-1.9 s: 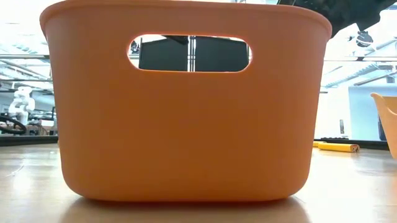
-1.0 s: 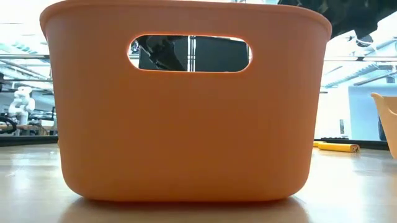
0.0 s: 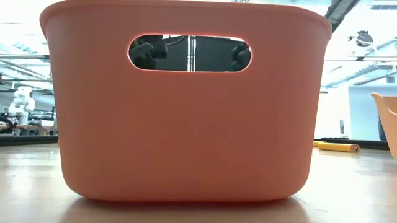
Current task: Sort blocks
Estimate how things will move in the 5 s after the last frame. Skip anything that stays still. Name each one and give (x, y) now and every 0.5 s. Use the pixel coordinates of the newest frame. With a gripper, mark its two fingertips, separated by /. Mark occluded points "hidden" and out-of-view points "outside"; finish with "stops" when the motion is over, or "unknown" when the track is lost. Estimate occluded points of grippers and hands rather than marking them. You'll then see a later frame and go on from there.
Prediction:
left gripper: (156, 107)/(179, 104) (153, 119)/(178, 117) (156, 121)/(181, 119) (158, 120)/(183, 119) (158, 120)/(183, 118) (165, 109)/(187, 106) (169, 93)/(187, 86) (175, 74)/(186, 62) (183, 52)/(184, 36) (201, 37)/(194, 17) (210, 37)/(202, 18)
right gripper: (239, 102)/(257, 105) (220, 127)/(241, 129) (213, 139)/(234, 141) (211, 145)/(229, 146) (212, 147)/(223, 147) (213, 142)/(224, 142) (223, 109)/(232, 106) (226, 82)/(234, 82) (225, 60)/(232, 66) (223, 40)/(229, 51) (229, 38)/(225, 45)

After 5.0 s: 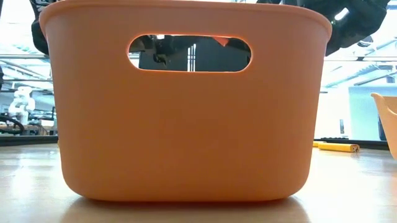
red block: (213, 33) (213, 33) (214, 35) (215, 37) (212, 32) hidden hidden (179, 31) (197, 39) hidden hidden
left gripper: (210, 37)/(202, 18) (212, 38)/(206, 20) (212, 38)/(208, 23) (212, 38)/(210, 27) (212, 37)/(209, 26) (194, 27)/(189, 17) (175, 23)/(167, 15) (181, 28)/(171, 23) (198, 39)/(188, 27) (205, 49)/(189, 27) (190, 51)/(184, 25)
right gripper: (229, 38)/(225, 45) (229, 38)/(225, 45) (226, 39)/(226, 46) (223, 39)/(228, 48) (225, 39)/(221, 48) (236, 25)/(234, 44) (242, 22)/(240, 44) (251, 19)/(249, 40) (259, 17)/(256, 38) stops

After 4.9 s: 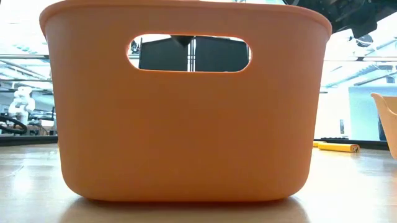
orange plastic basket: (185, 100) (185, 100) (185, 100) (188, 100) (200, 100) (211, 100) (215, 100) stops
red block: hidden hidden hidden hidden hidden hidden hidden (198, 34) (207, 40) (216, 46) (221, 50)
left gripper: (187, 46)/(182, 15) (201, 70)/(190, 64) (200, 102)/(206, 95) (198, 128)/(218, 123) (198, 135)/(215, 131) (198, 139)/(213, 136) (197, 112)/(205, 106) (192, 47)/(186, 32) (198, 52)/(193, 37) (203, 58)/(200, 42) (201, 63)/(202, 50)
right gripper: (259, 17)/(256, 38) (258, 20)/(254, 41) (257, 25)/(254, 46) (256, 32)/(253, 52) (257, 42)/(253, 57) (259, 47)/(253, 60) (261, 47)/(255, 58) (262, 47)/(256, 58) (259, 48)/(254, 57) (257, 48)/(251, 56) (257, 52)/(251, 58)

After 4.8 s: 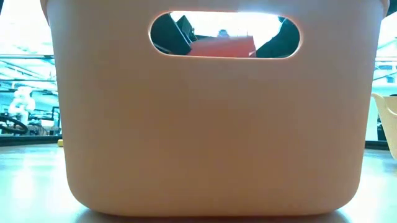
left gripper: (207, 61)/(205, 45) (192, 66)/(198, 56) (177, 71)/(191, 67) (158, 87)/(174, 82) (120, 104)/(139, 101) (109, 118)/(130, 116) (105, 132)/(126, 130) (107, 141)/(123, 140) (109, 144)/(121, 142) (111, 126)/(123, 124) (130, 97)/(141, 93)
right gripper: (255, 49)/(249, 55) (259, 56)/(254, 63) (264, 63)/(259, 71) (276, 77)/(284, 84) (288, 96)/(301, 99) stops

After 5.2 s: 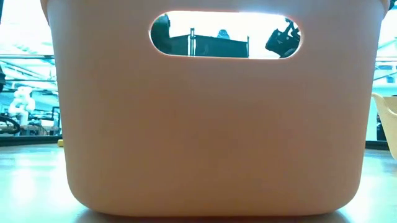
left gripper: (143, 84)/(153, 77) (175, 43)/(167, 30) (192, 41)/(184, 29) (200, 34)/(190, 21) (207, 27)/(198, 16) (210, 13)/(203, 8) (209, 6)/(202, 2) stops
right gripper: (288, 96)/(301, 99) (288, 96)/(301, 99) (288, 96)/(301, 99) (290, 93)/(303, 96) (298, 91)/(313, 94) (310, 106)/(327, 109) (312, 122)/(332, 125) (310, 130)/(330, 132) (307, 134)/(327, 136) (304, 139)/(324, 141) (302, 145)/(319, 146)

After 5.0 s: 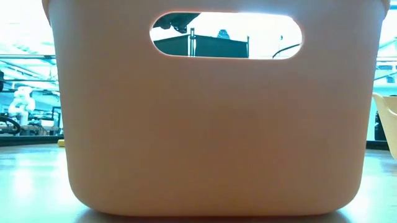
left gripper: (210, 6)/(203, 2) (210, 6)/(203, 2) (210, 6)/(203, 2) (207, 20)/(201, 19) (203, 34)/(199, 37) (200, 48)/(196, 55) stops
right gripper: (302, 145)/(319, 146) (301, 146)/(313, 147) (301, 142)/(313, 144) (307, 119)/(318, 122) (313, 95)/(324, 100) (319, 71)/(329, 77) (271, 48)/(287, 61) (237, 36)/(259, 51) (225, 40)/(255, 53) (219, 45)/(259, 59) (221, 32)/(250, 43)

